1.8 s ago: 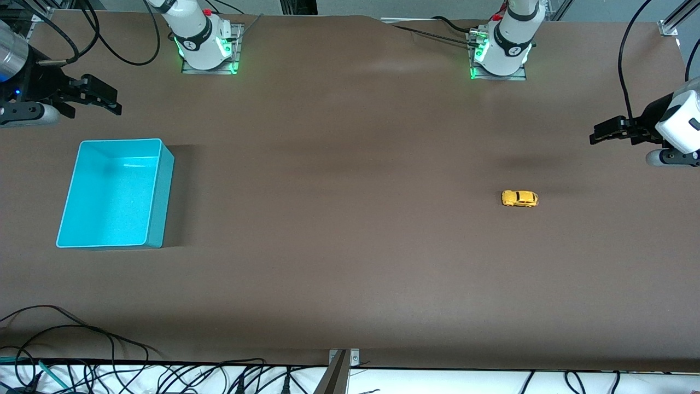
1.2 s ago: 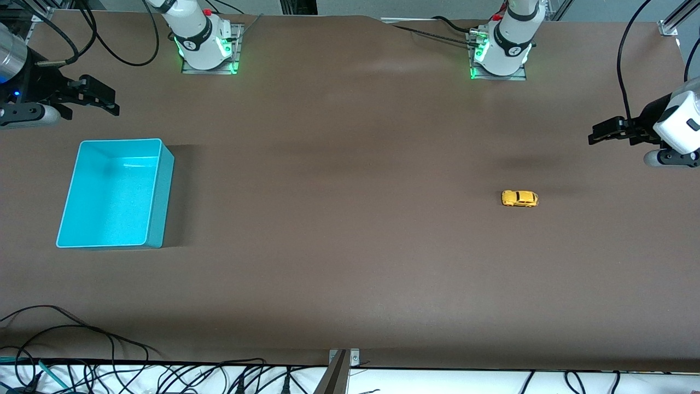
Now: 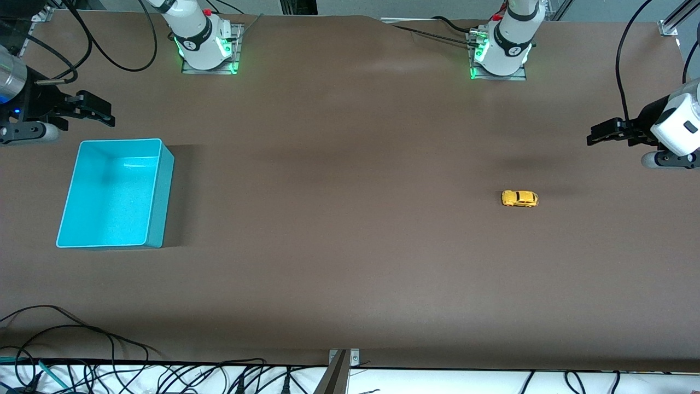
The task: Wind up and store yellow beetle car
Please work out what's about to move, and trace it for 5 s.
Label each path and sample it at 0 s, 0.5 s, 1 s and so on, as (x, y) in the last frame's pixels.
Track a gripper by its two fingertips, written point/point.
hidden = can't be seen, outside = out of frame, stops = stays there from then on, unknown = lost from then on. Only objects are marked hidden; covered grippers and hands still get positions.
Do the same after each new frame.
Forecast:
robot's left gripper: (589, 141)/(627, 142) (589, 141)/(626, 142) (589, 141)/(626, 142) (589, 141)/(626, 142) (586, 140)/(625, 142) (586, 142)/(624, 143) (576, 168)/(606, 149) (562, 193)/(575, 163) (551, 204)/(554, 173) (532, 210)/(531, 181) (521, 209)/(521, 182)

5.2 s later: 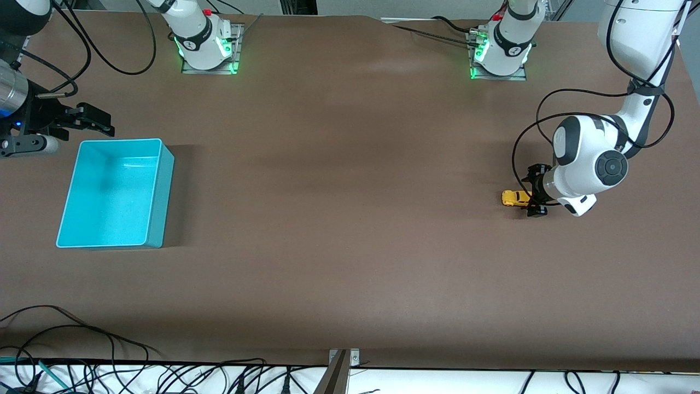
yellow beetle toy car: (520, 198) (520, 198) (520, 196) (511, 197) (488, 194) (481, 195) (493, 196) (506, 198) (519, 198) (531, 198) (539, 198)
robot's left gripper: (522, 208)/(522, 182) (521, 206)/(522, 182) (520, 201)/(520, 189) (513, 202)/(514, 190) (486, 198)/(485, 186) (478, 199)/(478, 187) (487, 200)/(487, 189) (505, 202)/(505, 191) (526, 204)/(525, 192) (538, 204)/(538, 192) (541, 203)/(541, 192)

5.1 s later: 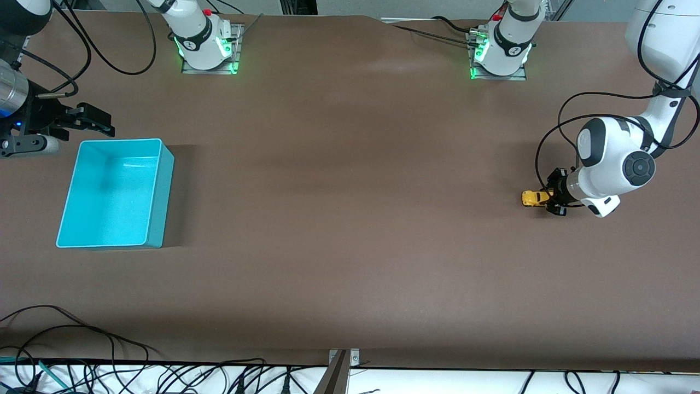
yellow beetle toy car: (539, 198) (542, 198) (540, 198) (514, 196) (415, 194) (244, 193) (194, 193) stops
robot's left gripper: (541, 203)/(541, 192) (544, 203)/(544, 192) (544, 204)/(545, 191) (542, 209)/(543, 186) (543, 212)/(545, 187) (553, 207)/(565, 183) (561, 200)/(583, 179) (564, 194)/(594, 180) (569, 180)/(603, 171) (567, 177)/(602, 170) (564, 177)/(600, 171)
robot's right gripper: (69, 136)/(111, 133) (69, 136)/(111, 133) (69, 136)/(111, 133) (69, 136)/(111, 133) (70, 137)/(111, 133) (71, 138)/(113, 134) (72, 139)/(114, 134) (80, 143)/(120, 137) (130, 167)/(168, 158) (145, 178)/(180, 170) (184, 179)/(214, 166)

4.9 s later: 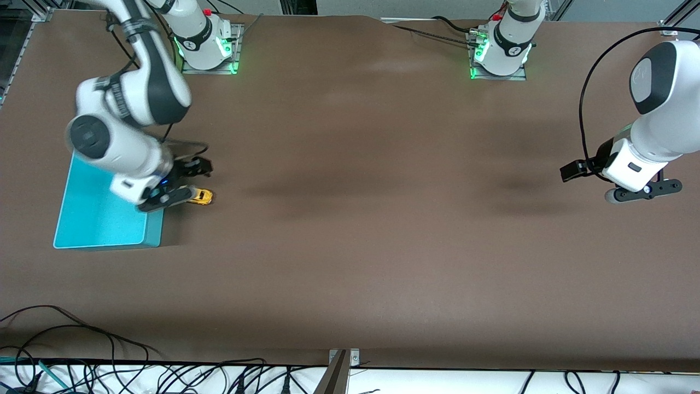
yellow beetle toy car: (195, 196) (195, 196) (195, 196) (195, 196) (195, 196) (195, 194) (187, 189) (171, 168) (141, 163) (118, 176) (119, 189)
robot's right gripper: (176, 183)/(207, 172) (184, 171)/(204, 147) (174, 187)/(186, 161) (185, 200)/(193, 174) (189, 203)/(196, 178) (192, 199)/(196, 187) (184, 195)/(187, 182) (166, 173)/(170, 160) (140, 167)/(141, 153) (107, 182)/(107, 169) (120, 198)/(120, 185)

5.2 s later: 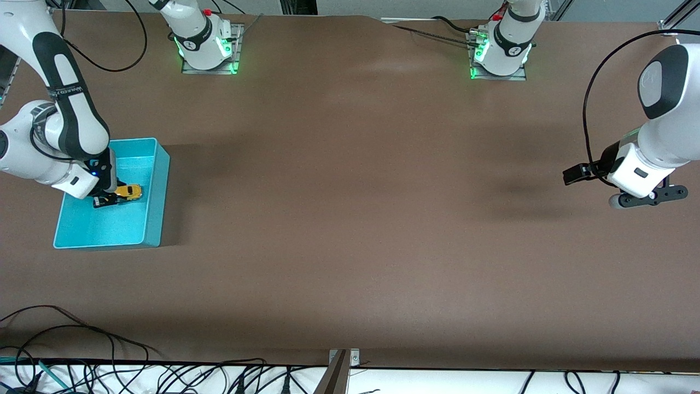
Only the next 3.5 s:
robot's right gripper: (123, 199)/(123, 186) (124, 203)/(124, 185) (112, 203)/(115, 175) (102, 183)/(121, 154) (113, 163)/(143, 142) (115, 134)/(151, 124) (97, 109)/(138, 101) (80, 111)/(124, 105)

